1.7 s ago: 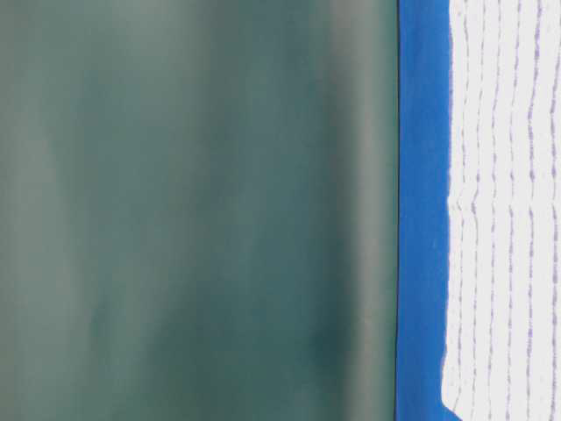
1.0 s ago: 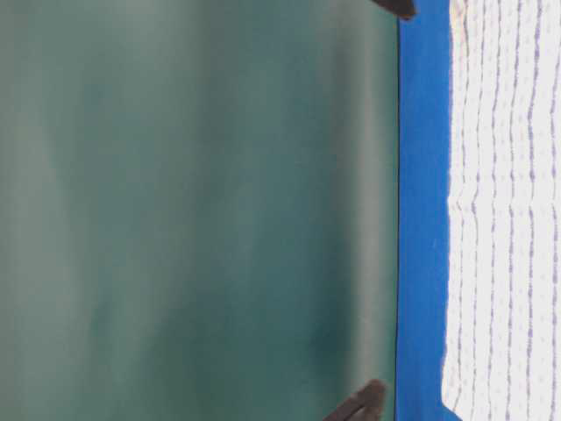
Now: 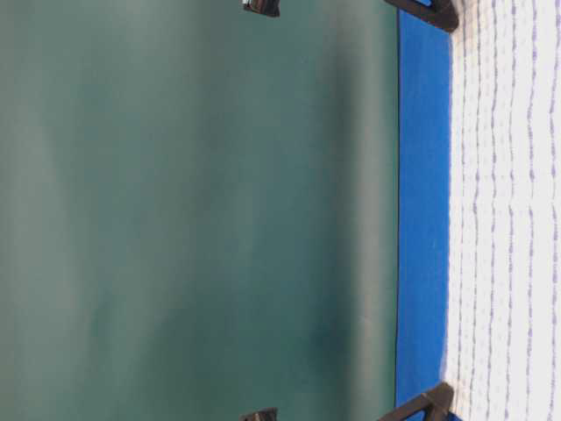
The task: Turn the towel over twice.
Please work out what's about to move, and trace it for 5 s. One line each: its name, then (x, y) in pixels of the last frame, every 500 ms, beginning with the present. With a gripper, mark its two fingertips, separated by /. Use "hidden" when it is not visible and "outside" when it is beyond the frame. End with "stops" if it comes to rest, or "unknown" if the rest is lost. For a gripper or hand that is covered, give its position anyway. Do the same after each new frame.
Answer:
white towel with blue stripes: (510, 209) (474, 212) (391, 209) (307, 204) (316, 203) (402, 205) (477, 208) (504, 209) (509, 209) stops
left gripper: (445, 384)/(452, 390) (351, 373)/(358, 378) (240, 360)/(247, 365) (157, 366)/(164, 371) (182, 373)/(191, 378) outside outside outside outside outside outside
right gripper: (451, 32)/(458, 25) (383, 37)/(390, 32) (264, 49)/(271, 44) (173, 43)/(181, 38) (189, 34)/(197, 28) outside outside outside outside outside outside

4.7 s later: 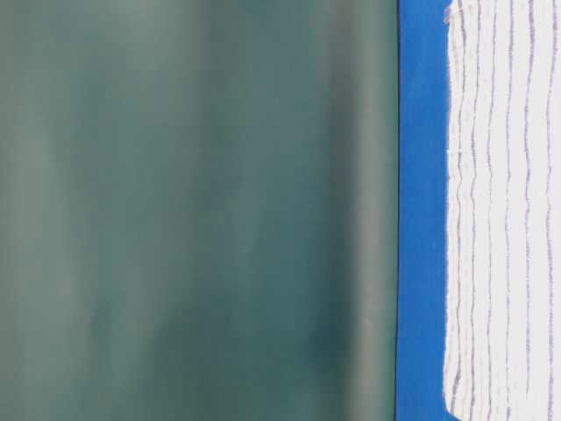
white towel with blue stripes: (509, 209) (509, 209) (509, 209) (509, 209) (509, 209) (509, 209) (502, 210) (462, 209) (392, 205) (315, 198) (303, 191)
left gripper: outside outside (266, 414)/(280, 419) (325, 374)/(358, 382) (393, 357)/(427, 350) (438, 357)/(456, 358) (430, 358)/(438, 364) (355, 343)/(363, 348) (264, 327)/(272, 331) (182, 319)/(190, 324) (185, 323)/(194, 328)
right gripper: outside outside outside (344, 6)/(360, 14) (414, 11)/(433, 29) (446, 24)/(459, 26) (437, 33)/(445, 26) (364, 41)/(371, 35) (270, 47)/(278, 42) (185, 48)/(193, 43) (160, 35)/(168, 30)

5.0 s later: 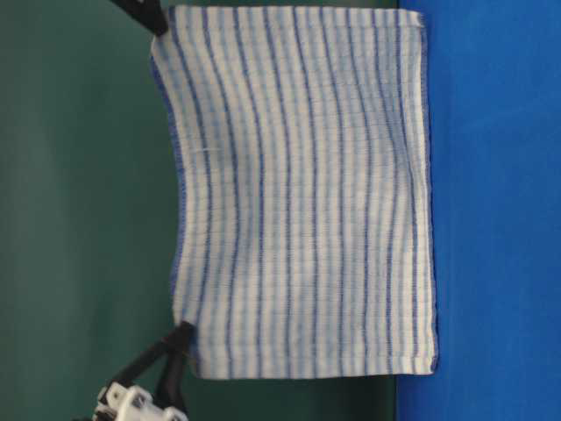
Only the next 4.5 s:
white towel with blue stripes: (303, 191) (388, 207) (476, 205) (507, 205) stops
left gripper: (185, 323)/(194, 328) (283, 378)/(293, 385) outside outside outside outside outside outside outside outside

